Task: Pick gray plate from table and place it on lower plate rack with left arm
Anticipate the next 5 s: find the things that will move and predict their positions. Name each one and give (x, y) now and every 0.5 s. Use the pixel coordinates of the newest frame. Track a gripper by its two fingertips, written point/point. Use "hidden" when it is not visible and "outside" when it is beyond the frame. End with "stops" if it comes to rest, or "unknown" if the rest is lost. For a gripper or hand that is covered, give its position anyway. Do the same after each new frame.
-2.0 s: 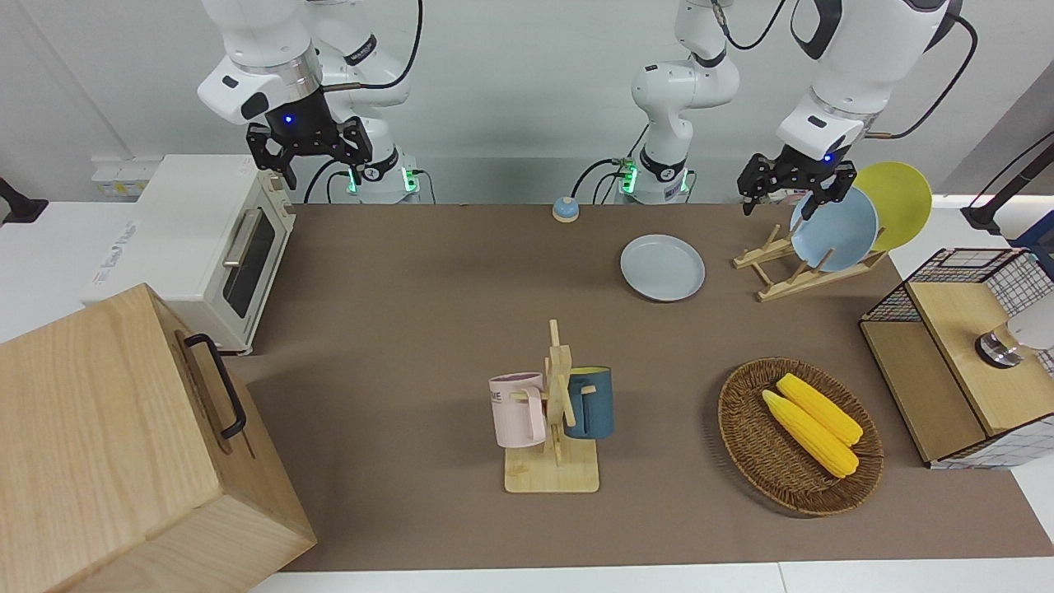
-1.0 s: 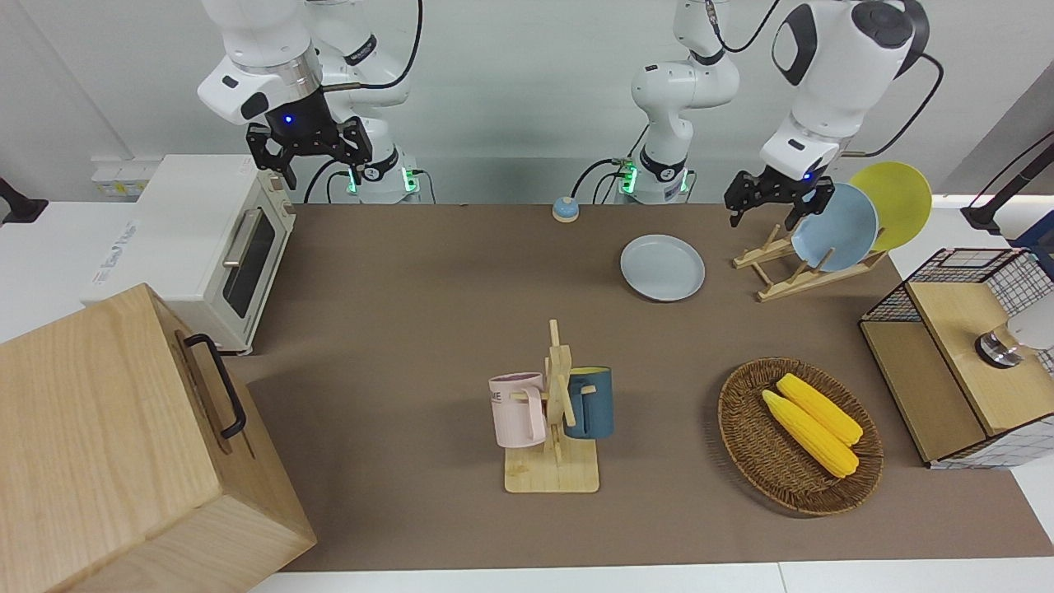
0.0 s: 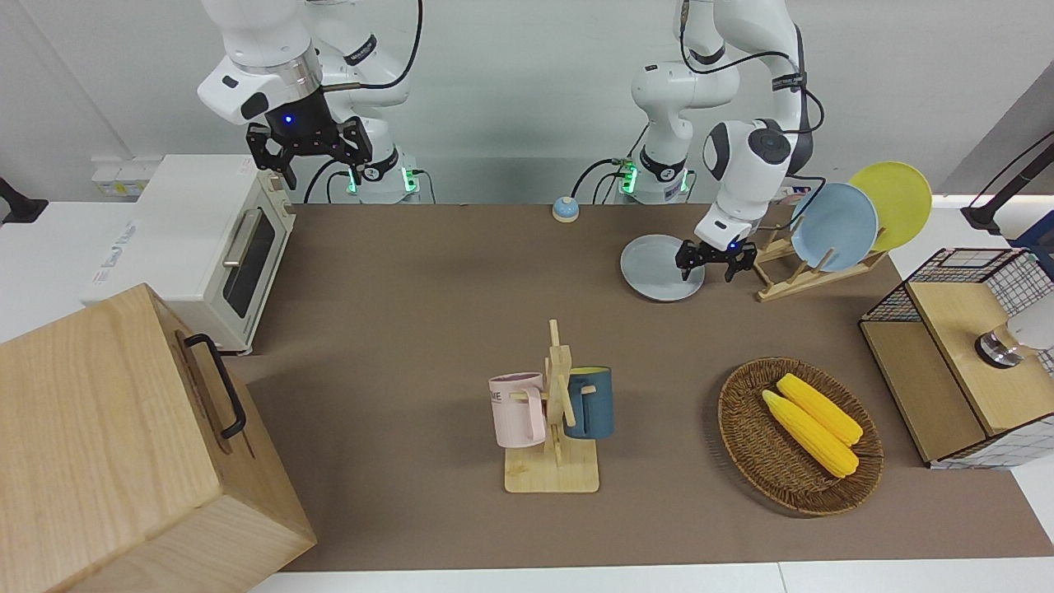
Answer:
gray plate: (662, 267) (662, 267) (659, 271) (650, 282) (653, 278) (657, 273) (662, 263) (678, 239) (712, 214) (755, 204) (785, 205)
robot's left gripper: (686, 278)/(726, 279) (668, 287)/(706, 288) (676, 291)/(698, 292) (683, 292)/(689, 292) (688, 285)/(693, 285) (694, 272)/(698, 272) (701, 256)/(705, 257) (713, 230)/(717, 230) (755, 198)/(759, 197) (798, 182)/(803, 181) (827, 171)/(831, 169)

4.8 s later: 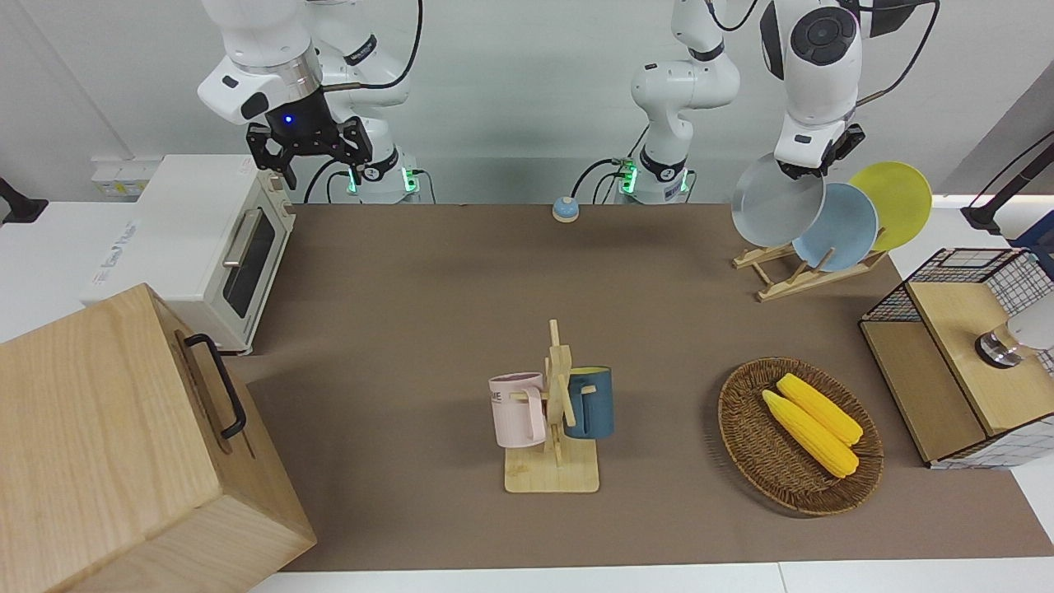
gray plate: (777, 201) (797, 212) (798, 220) (797, 227) (794, 236) (790, 243) stops
robot's left gripper: (818, 173)/(822, 171) (832, 179)/(836, 176) (824, 190)/(828, 187) (819, 195)/(823, 191) (818, 202)/(821, 198) (812, 208)/(815, 205) (806, 215)/(809, 212) (803, 218)/(811, 210) (789, 230)/(820, 195) (783, 230)/(818, 194) (761, 227)/(799, 192)

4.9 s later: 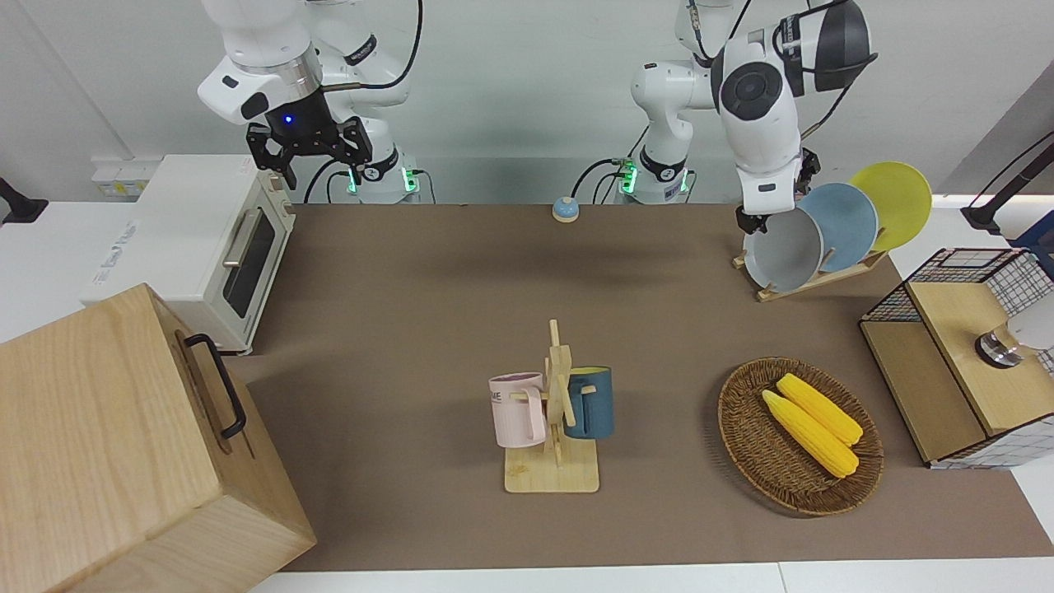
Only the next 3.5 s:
robot's left gripper: (763, 228)/(801, 192) (739, 224)/(781, 195) (728, 210)/(778, 196) (739, 191)/(792, 182) (724, 204)/(776, 197) (723, 195)/(775, 188) (742, 186)/(795, 180) unknown

